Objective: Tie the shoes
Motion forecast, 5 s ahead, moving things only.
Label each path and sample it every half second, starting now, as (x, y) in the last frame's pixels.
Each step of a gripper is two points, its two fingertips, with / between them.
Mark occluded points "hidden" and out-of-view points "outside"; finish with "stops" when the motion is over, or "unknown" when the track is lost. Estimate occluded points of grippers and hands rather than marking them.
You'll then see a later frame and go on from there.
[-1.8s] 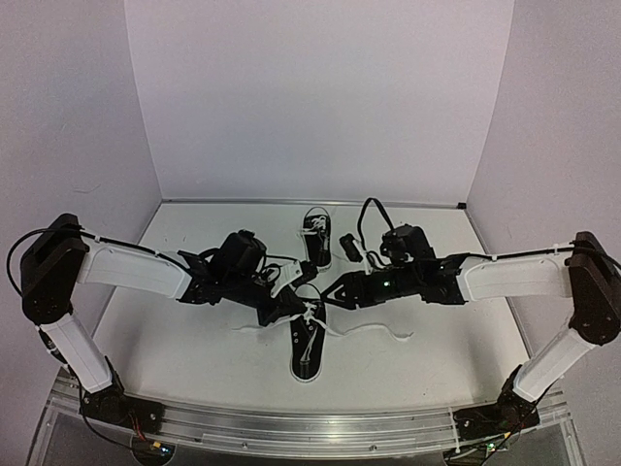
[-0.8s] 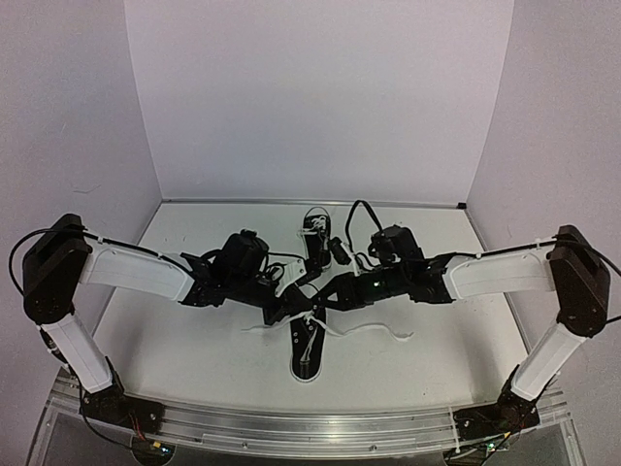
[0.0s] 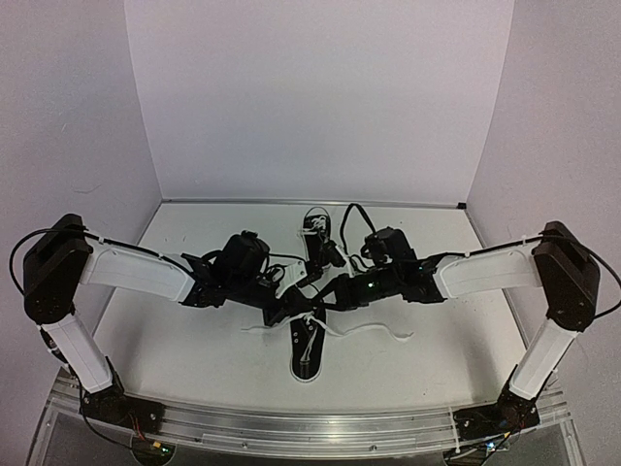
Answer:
right gripper: (311, 300)/(313, 305) (311, 300)/(313, 305) (310, 300)/(312, 305) (310, 300)/(311, 305) (310, 300)/(311, 305) (310, 300)/(312, 304) (311, 300)/(312, 304) (311, 298)/(312, 303) (311, 298)/(312, 303) (312, 297)/(313, 302) (326, 296)/(327, 300)

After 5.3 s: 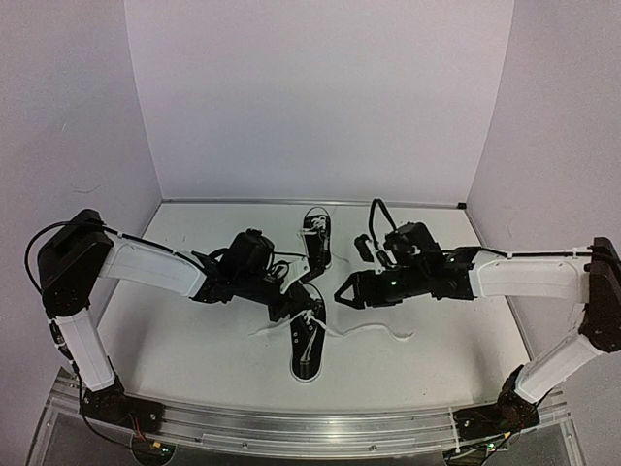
white shoelace: (324, 325) (324, 325) (321, 321) (316, 317) (302, 310) (297, 313) (297, 314) (296, 317) (295, 318) (296, 318) hidden
left gripper: (314, 304)/(315, 307) (314, 304)/(315, 307) (309, 309)/(310, 313) (305, 317)/(306, 321) (305, 329)/(305, 333) (305, 338)/(305, 342) (306, 339)/(306, 343) (308, 322)/(309, 326) (312, 313)/(312, 317) stops
right gripper: (335, 295)/(336, 299) (377, 333)/(381, 337) (372, 318)/(376, 321) (349, 298)/(352, 302) (283, 278)/(286, 283) (255, 293)/(258, 297) (264, 280)/(267, 286) (310, 263)/(311, 268) (310, 308)/(313, 313) (279, 363)/(284, 369) (262, 371)/(268, 378)

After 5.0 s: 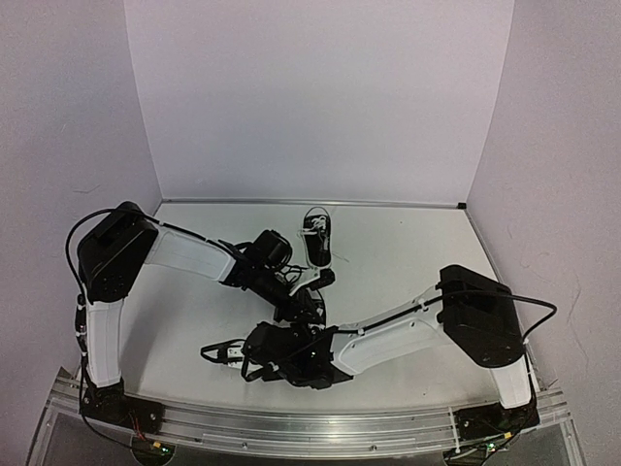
white shoelace: hidden hidden hidden hidden hidden (293, 325) (302, 325) (305, 325) (309, 324) stops
right gripper: (261, 371)/(267, 379) (259, 362)/(262, 370) (259, 362)/(261, 368) (261, 360)/(262, 364) (286, 364)/(287, 368) (311, 370)/(313, 374) (333, 358)/(335, 362) (339, 343)/(341, 347) (344, 340)/(346, 344) stops

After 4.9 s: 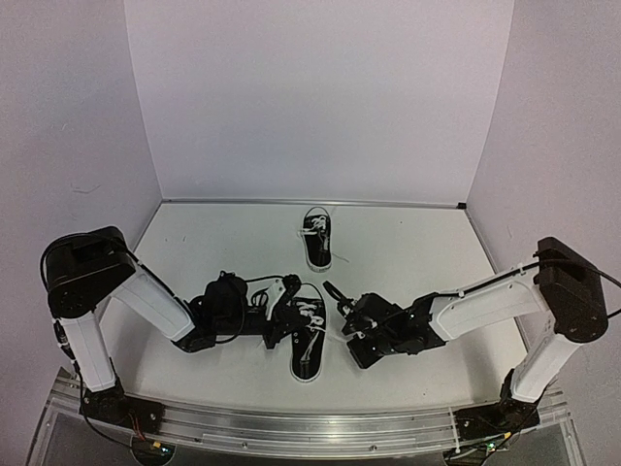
left gripper: (310, 319)/(310, 322) (300, 312)/(300, 315) (301, 313)/(301, 316) (293, 314)/(294, 320) (288, 317)/(288, 320) (289, 320)/(289, 323) (289, 323)/(289, 326) (286, 326)/(286, 329) (292, 307)/(299, 319) (298, 310)/(299, 314) (297, 313)/(298, 317)
right gripper: (347, 342)/(349, 346) (348, 340)/(350, 344) (353, 331)/(357, 338) (343, 326)/(346, 333) (323, 306)/(330, 316) (312, 310)/(319, 319) (312, 315)/(317, 323) (314, 317)/(318, 321) (313, 317)/(317, 321) (307, 317)/(310, 321) (306, 322)/(309, 326)

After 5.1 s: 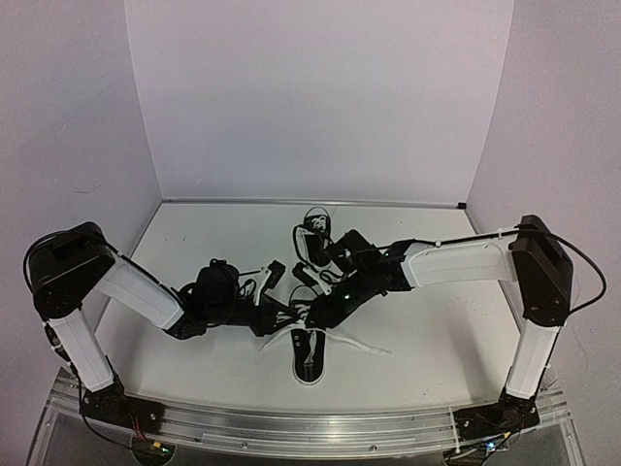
left gripper: (297, 314)/(298, 317) (297, 316)/(298, 319) (297, 317)/(298, 321) (296, 320)/(297, 323) (295, 321)/(295, 324) (293, 316)/(295, 321) (287, 304)/(292, 313) (283, 301)/(291, 314) (294, 327)/(299, 339) (303, 328)/(308, 338) (306, 329)/(311, 339)
right gripper: (306, 323)/(309, 327) (310, 315)/(314, 318) (311, 318)/(315, 323) (317, 317)/(320, 321) (319, 322)/(322, 327) (313, 322)/(317, 328) (314, 317)/(317, 322) stops

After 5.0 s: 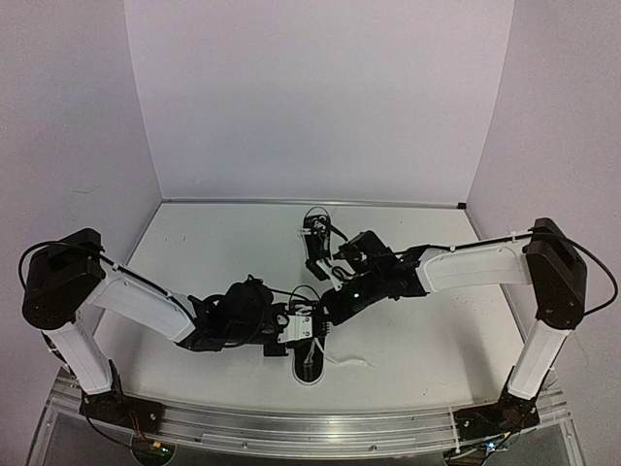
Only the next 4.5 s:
left gripper: (307, 328)/(311, 339) (306, 333)/(310, 338) (311, 326)/(313, 330) (312, 318)/(314, 322) stops
right gripper: (314, 314)/(317, 317) (314, 314)/(317, 317) (314, 314)/(317, 317) (314, 313)/(317, 317) (312, 312)/(315, 318) (313, 311)/(316, 319) (323, 301)/(325, 306) (316, 317)/(319, 322) (311, 318)/(315, 324) (308, 318)/(312, 323)

